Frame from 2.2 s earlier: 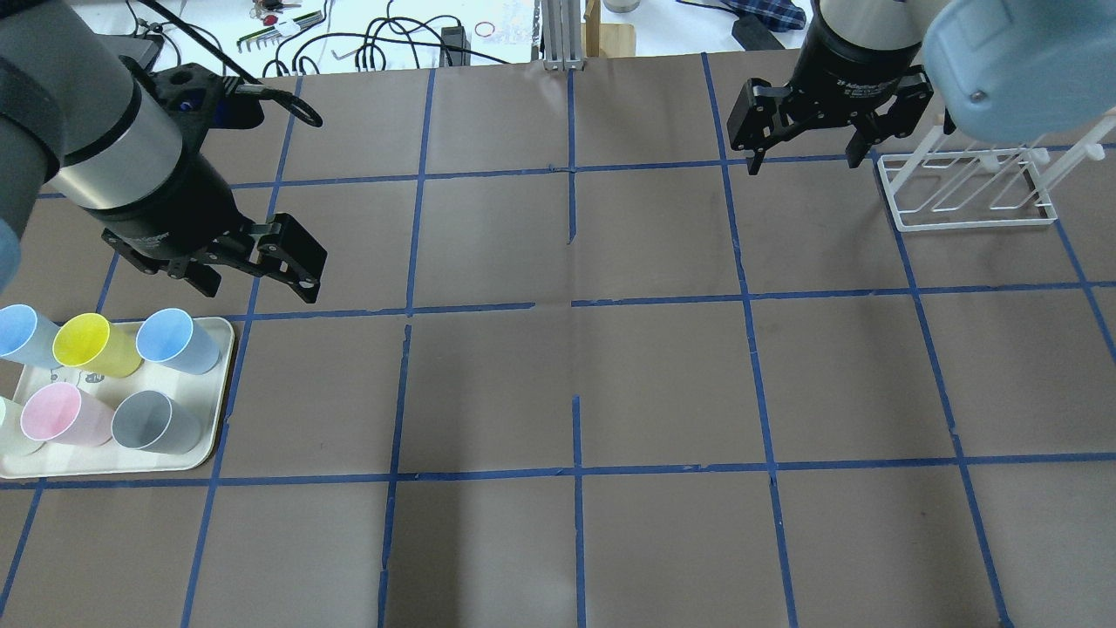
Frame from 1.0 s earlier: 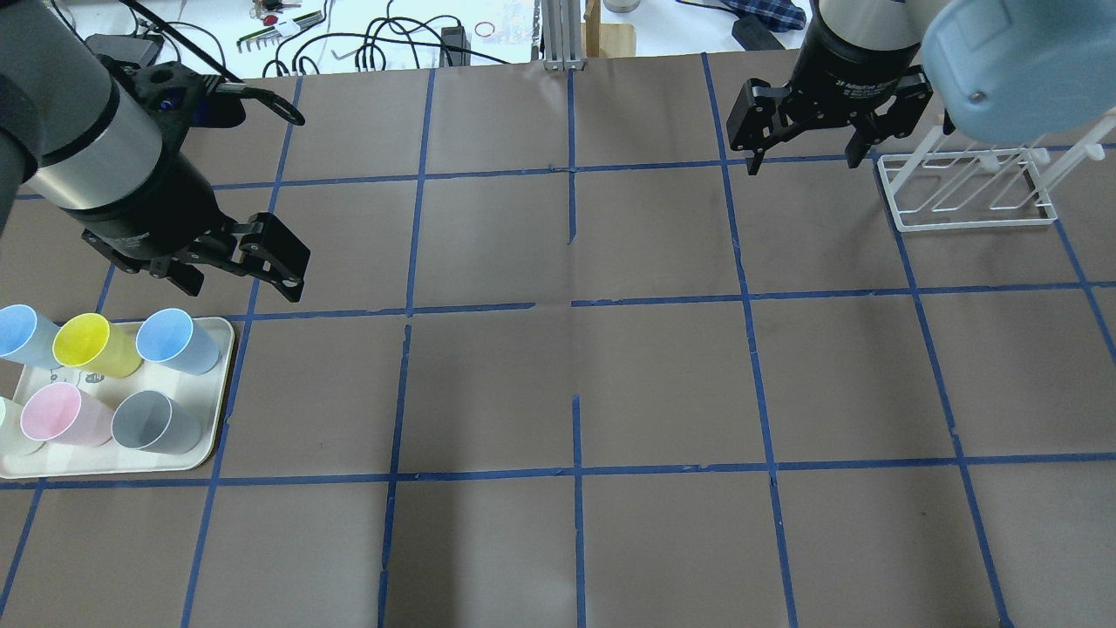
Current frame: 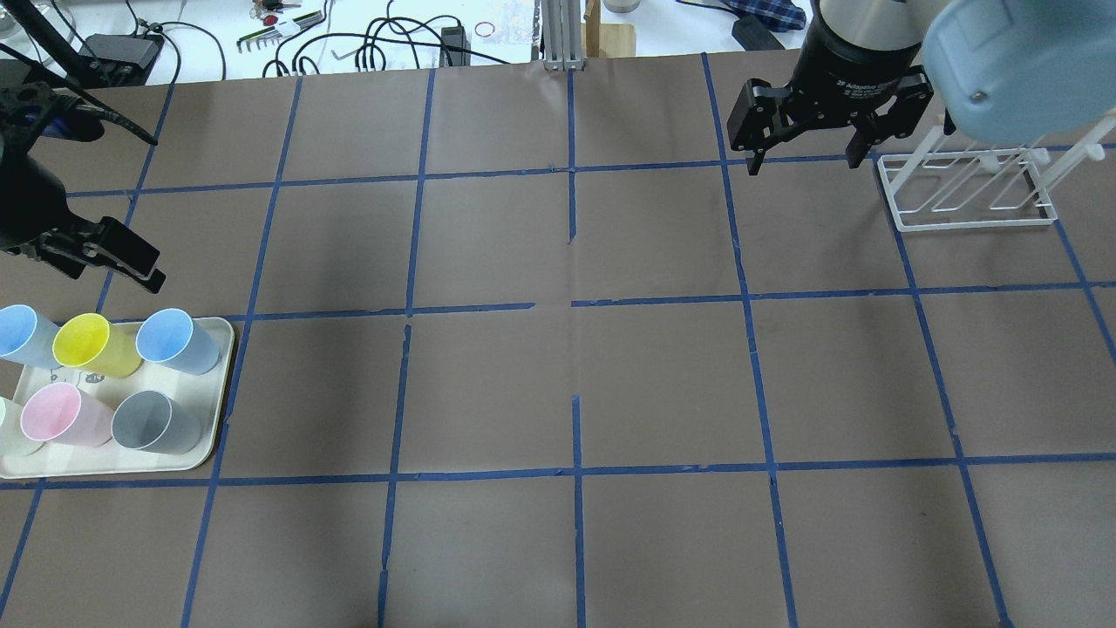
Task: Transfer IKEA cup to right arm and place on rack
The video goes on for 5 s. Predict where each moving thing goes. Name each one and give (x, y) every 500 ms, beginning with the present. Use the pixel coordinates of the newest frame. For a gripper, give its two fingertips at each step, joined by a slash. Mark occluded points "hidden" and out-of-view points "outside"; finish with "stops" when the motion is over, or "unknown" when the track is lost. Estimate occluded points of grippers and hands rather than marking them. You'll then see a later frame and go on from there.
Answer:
light blue cup: (178, 342) (178, 342) (178, 342) (178, 342) (178, 342) (178, 342) (179, 342) (180, 334) (210, 306) (330, 257) (451, 207)
robot's left gripper: (84, 272)/(159, 284) (61, 282)/(125, 300) (74, 285)/(130, 303) (92, 300)/(136, 313) (112, 311)/(153, 323) (129, 321)/(167, 332) (143, 328)/(174, 337) (159, 333)/(161, 334) (164, 294)/(165, 294) (232, 222)/(234, 221) (408, 201)/(409, 200)
robot's right gripper: (755, 165)/(847, 159) (755, 165)/(847, 159) (755, 166)/(846, 159) (755, 166)/(846, 159) (755, 166)/(846, 159) (755, 166)/(847, 159) (755, 165)/(847, 159) (756, 165)/(848, 158) (818, 146)/(911, 143) (912, 140)/(1003, 137) (953, 152)/(1025, 169)

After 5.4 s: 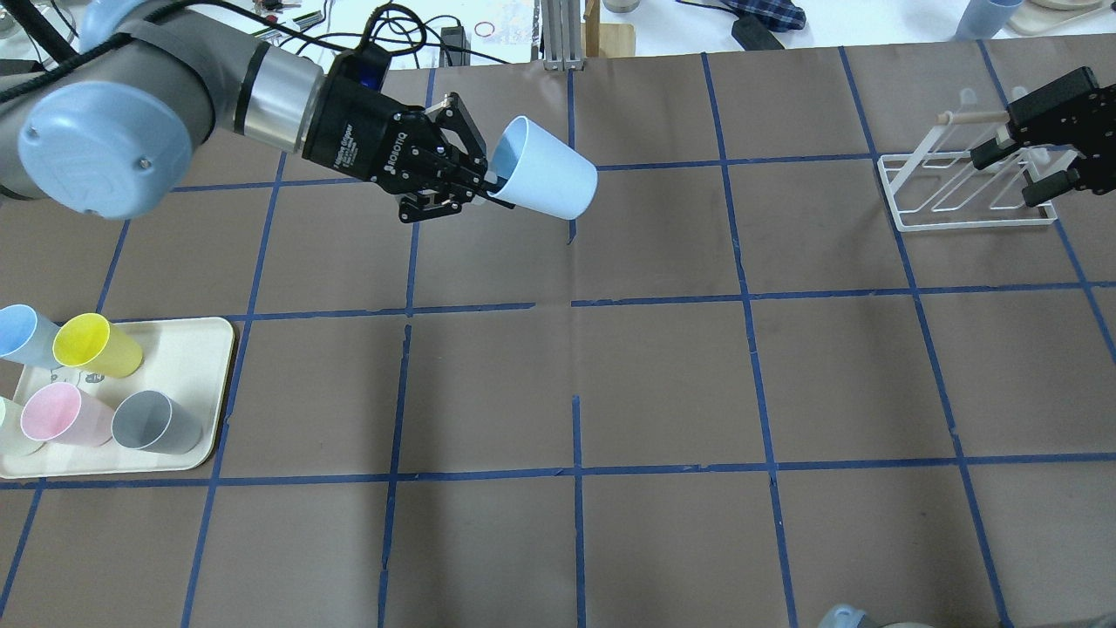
light blue cup: (544, 169) (601, 174) (635, 175) (660, 179) stops
robot's left gripper: (517, 199)/(518, 197) (584, 211)/(584, 208) (620, 218)/(620, 216) (646, 216)/(646, 213) stops
robot's right gripper: (975, 159)/(1024, 193) (957, 143)/(970, 208) (938, 91)/(920, 178) (848, 77)/(832, 169) (781, 97)/(774, 190) (744, 115)/(742, 211) (708, 125)/(709, 220) (688, 125)/(691, 221) (673, 131)/(678, 227) stops

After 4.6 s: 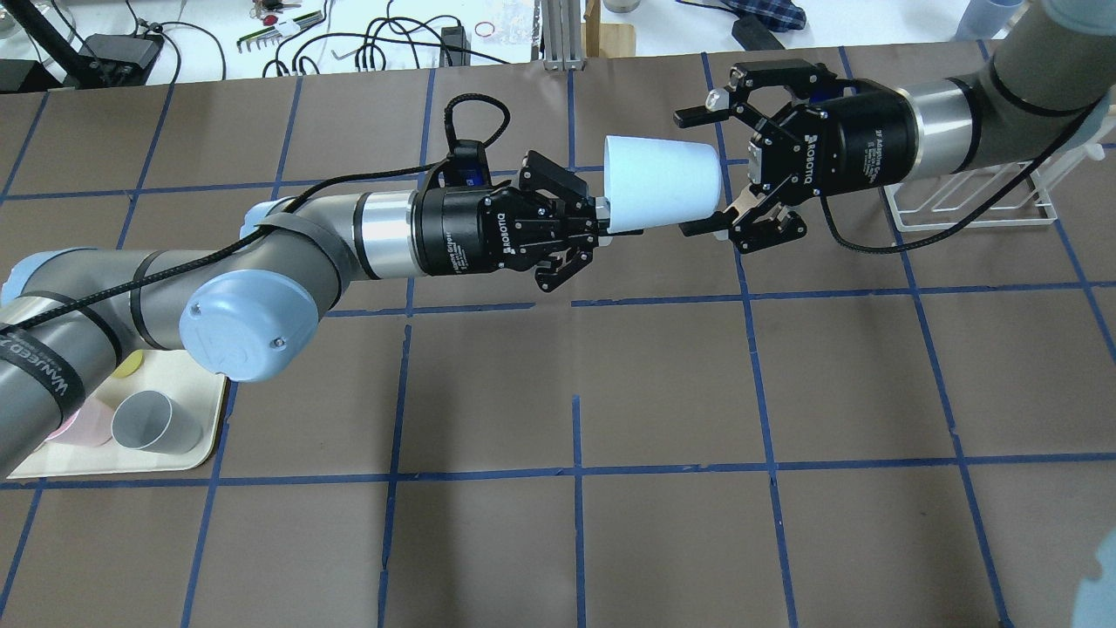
light blue cup: (661, 181) (661, 181) (662, 179) (664, 176) (677, 180) (709, 194) (740, 208) (793, 206) (882, 174) (959, 139) (989, 139)
robot's left gripper: (646, 220)/(646, 217) (646, 220)/(646, 217) (645, 219)/(645, 217) (643, 223)/(643, 210) (598, 237)/(595, 167) (509, 274)/(532, 220) (382, 251)/(435, 216) (272, 237)/(347, 224) (235, 248)/(320, 242) (246, 254)/(332, 250) (250, 252)/(335, 248)
robot's right gripper: (673, 126)/(678, 224) (669, 131)/(675, 222) (664, 142)/(669, 216) (665, 141)/(670, 213) (679, 123)/(682, 195) (700, 119)/(705, 188) (721, 165)/(740, 215) (783, 189)/(819, 208) (869, 157)/(916, 152) (944, 124)/(999, 107) (977, 128)/(1033, 111)

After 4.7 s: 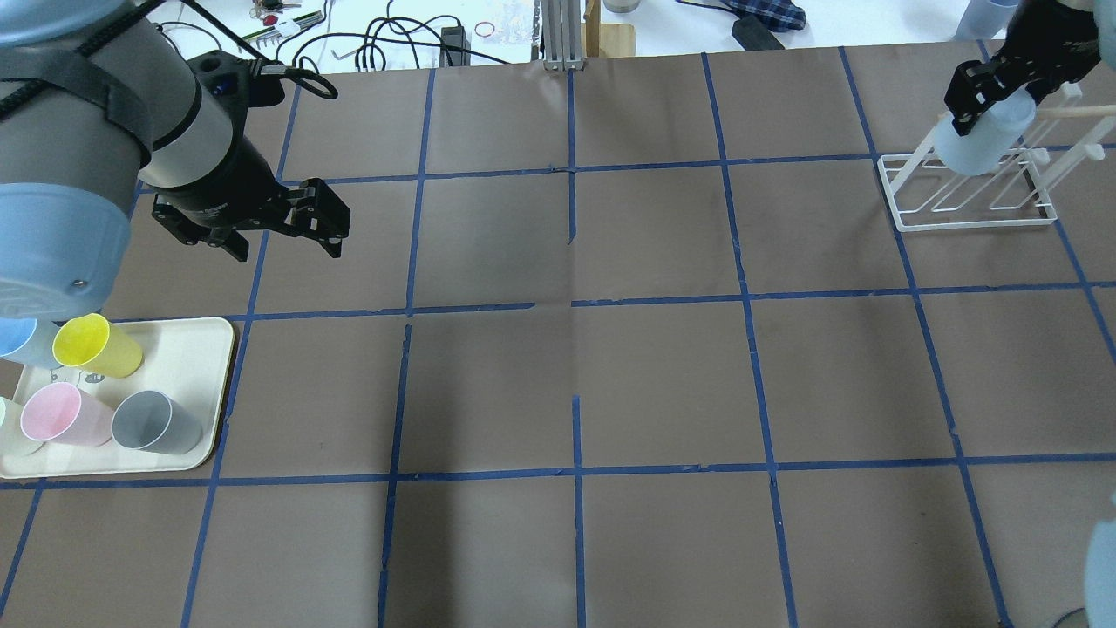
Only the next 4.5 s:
light blue cup: (983, 133) (992, 143) (1004, 154) (996, 162) (979, 175) (975, 182) stops
robot's left gripper: (250, 253)/(335, 249) (249, 255)/(335, 251) (249, 262)/(335, 259) (257, 265)/(342, 260) (253, 260)/(339, 256) (249, 270)/(336, 265) (246, 286)/(334, 281) (247, 286)/(335, 281) (246, 295)/(334, 290) (247, 299)/(335, 294)
robot's right gripper: (964, 122)/(1021, 104) (979, 132)/(1034, 116) (989, 145)/(1042, 130) (982, 151)/(1033, 137) (963, 152)/(1028, 136) (954, 135)/(1026, 118) (905, 125)/(986, 106) (809, 142)/(903, 127) (728, 176)/(825, 163) (715, 179)/(811, 171)

